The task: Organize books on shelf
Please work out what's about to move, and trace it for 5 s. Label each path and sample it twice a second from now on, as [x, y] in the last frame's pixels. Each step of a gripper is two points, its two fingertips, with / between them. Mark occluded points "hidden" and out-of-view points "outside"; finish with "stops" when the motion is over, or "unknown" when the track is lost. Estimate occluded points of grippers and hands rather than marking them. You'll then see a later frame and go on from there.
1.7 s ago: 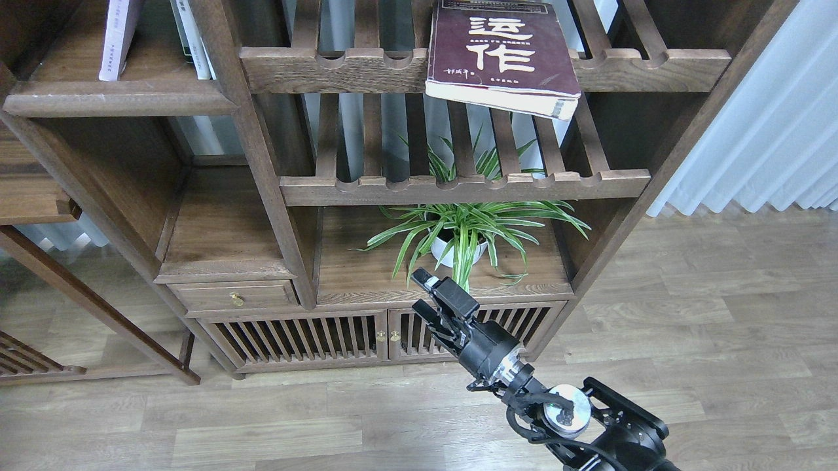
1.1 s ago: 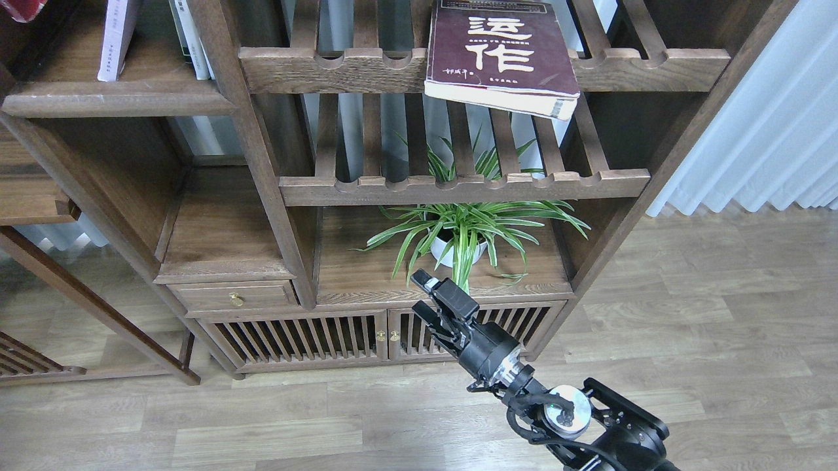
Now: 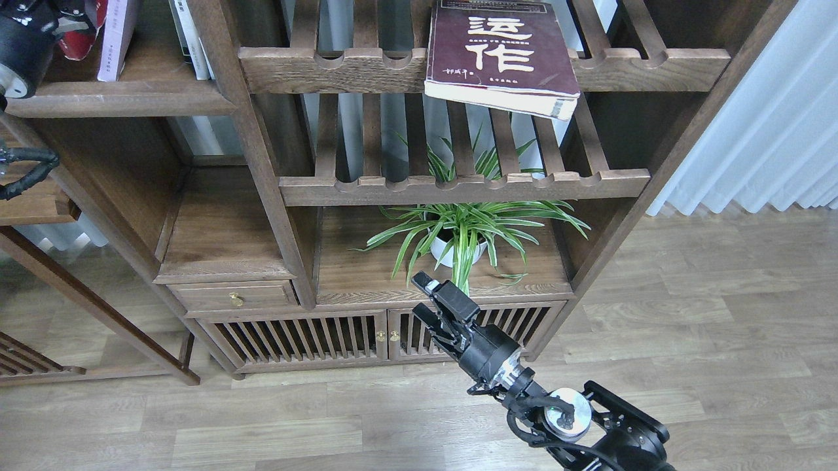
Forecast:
thin red book: [79, 26] [68, 27] [60, 33] [52, 38] stops
maroon book with large white Chinese characters: [501, 55] [501, 55] [501, 55] [501, 55] [501, 55] [501, 55] [501, 53] [500, 51] [495, 55] [489, 64] [477, 74]
robot's left gripper: outside outside outside outside outside [84, 24]/[177, 68] [167, 58]/[244, 101] [172, 63]/[248, 105] [222, 73]/[294, 113] [257, 55]/[324, 87] [282, 29]/[345, 74]
robot's right gripper: [436, 276]/[397, 310] [436, 278]/[397, 311] [436, 279]/[396, 313] [435, 283]/[395, 317] [469, 207]/[421, 232] [523, 131]/[467, 150] [542, 65]/[481, 81] [520, 51]/[471, 64] [507, 48]/[504, 49] [504, 61]/[501, 62] [473, 108]/[470, 109]

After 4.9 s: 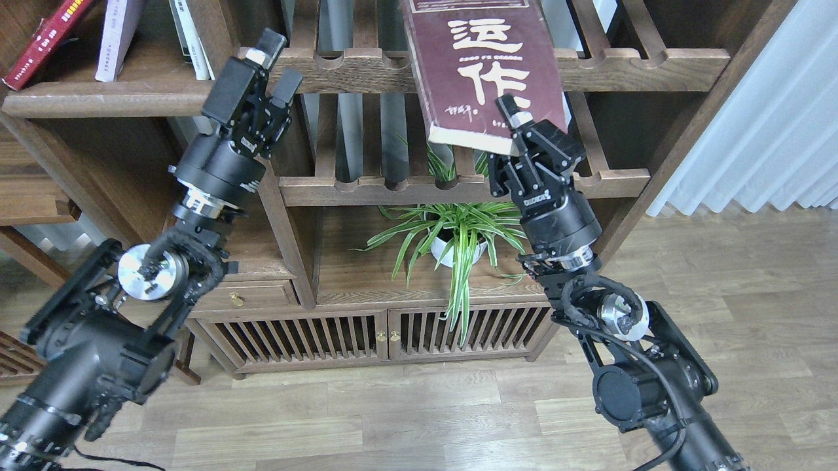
maroon book with large white Chinese characters: [484, 71] [441, 88] [396, 108] [380, 118] [377, 113] [370, 108] [360, 102] [344, 96] [301, 100] [222, 92] [123, 50]
robot's left gripper: [271, 29]/[335, 69] [275, 31]/[333, 78] [304, 60]/[352, 106] [320, 71]/[365, 115] [341, 75]/[368, 103] [346, 86]/[350, 92] [340, 90]/[344, 95] [320, 78]/[325, 83] [281, 91]/[284, 97] [169, 65]/[171, 73] outside
robot's right gripper: [484, 102]/[481, 104] [443, 119]/[440, 121] [401, 149]/[398, 151] [398, 148]/[396, 151] [397, 151]/[393, 153] [392, 153]/[387, 157] [408, 144]/[388, 159] [454, 119]/[416, 137] [531, 101]/[485, 104] [525, 112]/[479, 117] [519, 114]/[472, 121]

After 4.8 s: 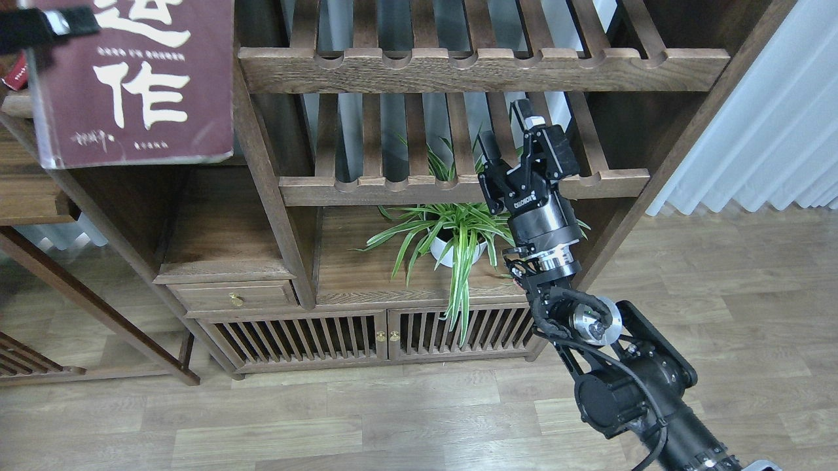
maroon book with large white Chinese characters: [131, 58] [105, 34] hidden hidden hidden hidden hidden hidden hidden hidden hidden
robot's left gripper: [91, 8]/[94, 16] outside outside outside outside outside outside outside outside outside outside
robot's right gripper: [520, 114]/[473, 121] [518, 115]/[472, 122] [517, 115]/[471, 123] [511, 119]/[465, 128] [510, 120]/[463, 130] [509, 120]/[462, 130] [507, 123]/[460, 134] [506, 130]/[460, 140] [506, 134]/[459, 145] [502, 143]/[456, 154] [502, 143]/[456, 154]

